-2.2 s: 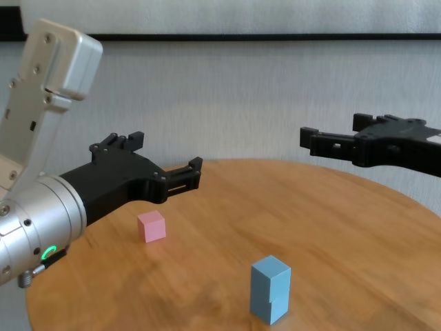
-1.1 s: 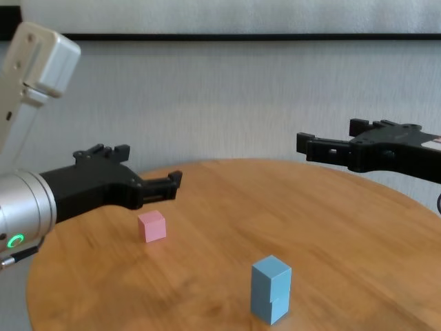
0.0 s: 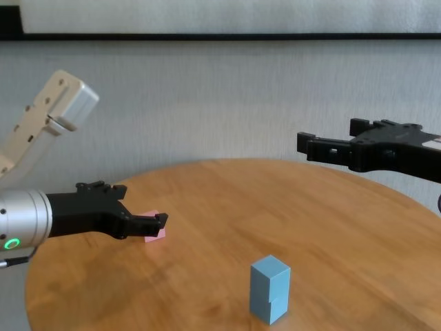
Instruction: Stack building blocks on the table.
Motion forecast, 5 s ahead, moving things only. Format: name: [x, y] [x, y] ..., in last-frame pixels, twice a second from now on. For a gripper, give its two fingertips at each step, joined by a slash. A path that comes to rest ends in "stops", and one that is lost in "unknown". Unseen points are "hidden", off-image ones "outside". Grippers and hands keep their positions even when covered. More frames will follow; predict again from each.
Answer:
robot's left gripper: [123, 186]/[161, 211] [124, 187]/[161, 212] [132, 185]/[167, 208] [138, 187]/[172, 210] [136, 191]/[169, 215] [139, 202]/[171, 224] [143, 209]/[175, 230] [141, 218]/[174, 237] [139, 219]/[172, 238] [139, 218]/[171, 236] [143, 219]/[168, 233]

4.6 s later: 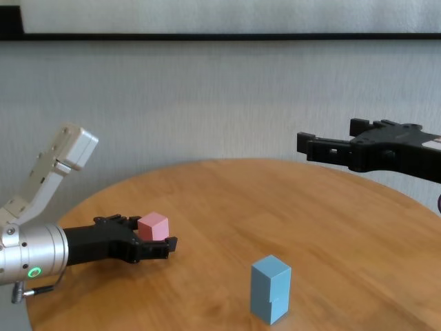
pink cube: [153, 228] [154, 228] [158, 230] [156, 230] [157, 227] [176, 211] [212, 200] [249, 217] [255, 228] [261, 238] [262, 241]
robot's left gripper: [140, 218]/[171, 235] [144, 219]/[167, 232] [148, 221]/[163, 230] [147, 221]/[160, 229] [145, 216]/[159, 225] [168, 196]/[182, 208] [207, 187]/[223, 203] [241, 201]/[257, 218] [253, 217]/[269, 234] [254, 222]/[269, 239] [254, 221]/[269, 237]

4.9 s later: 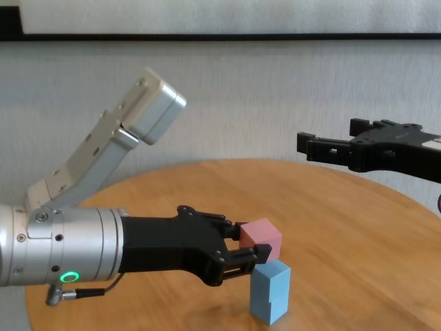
pink cube: [260, 241] [268, 240] [274, 241] [275, 247] [277, 252] [276, 252] [273, 251] [275, 254] stops
robot's left gripper: [253, 222]/[269, 238] [258, 220]/[274, 235] [264, 227]/[279, 242] [266, 234]/[281, 250] [267, 236]/[282, 251] [264, 235]/[280, 249] [263, 234]/[278, 249] [262, 233]/[282, 251] [256, 226]/[288, 255] [247, 201]/[287, 234] [200, 148]/[246, 176]
robot's right gripper: [295, 137]/[343, 126] [295, 137]/[343, 126] [295, 137]/[343, 126] [295, 137]/[343, 126] [295, 137]/[343, 126] [295, 137]/[343, 126] [295, 137]/[343, 126] [295, 137]/[343, 126] [295, 137]/[343, 126] [295, 137]/[343, 126] [299, 128]/[348, 115]

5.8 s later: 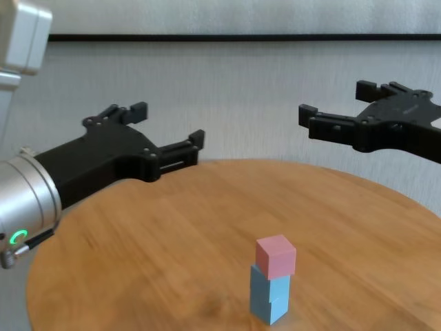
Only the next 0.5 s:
robot's left gripper: [139, 101]/[192, 126] [130, 101]/[184, 126]

